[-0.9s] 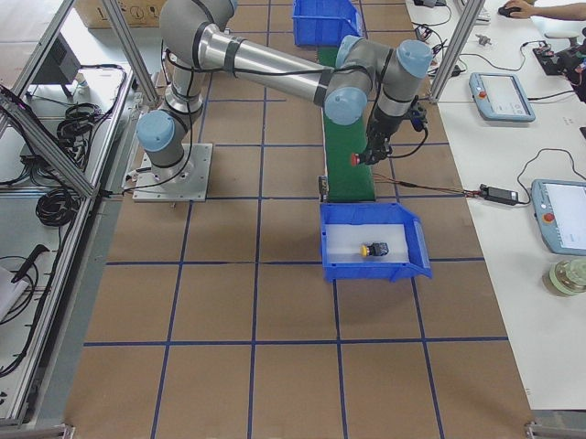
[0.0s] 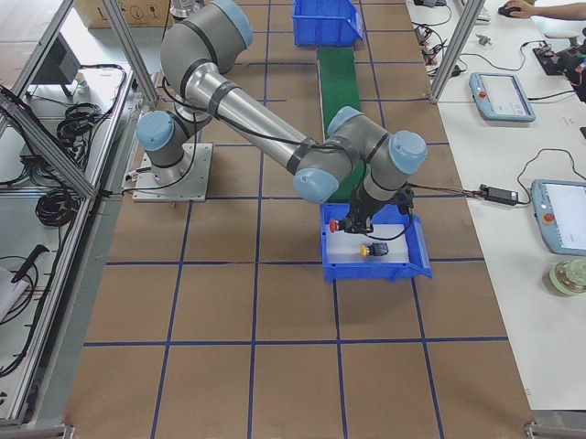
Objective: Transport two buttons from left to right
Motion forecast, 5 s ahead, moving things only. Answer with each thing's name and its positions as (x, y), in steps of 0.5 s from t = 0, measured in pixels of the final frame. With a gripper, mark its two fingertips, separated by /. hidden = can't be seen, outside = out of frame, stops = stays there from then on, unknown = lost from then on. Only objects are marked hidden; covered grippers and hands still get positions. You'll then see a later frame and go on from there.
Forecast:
red push button: (343, 225) (361, 227) (378, 230) stops
robot's right gripper: (349, 218)/(351, 231) (372, 223)/(375, 234) (383, 223)/(387, 234) (389, 229)/(393, 240) (385, 217)/(393, 242) (389, 187)/(399, 212) (380, 112)/(395, 132) (347, 55)/(365, 71) (311, 64)/(325, 82) (307, 70)/(312, 90) (309, 70)/(311, 90)

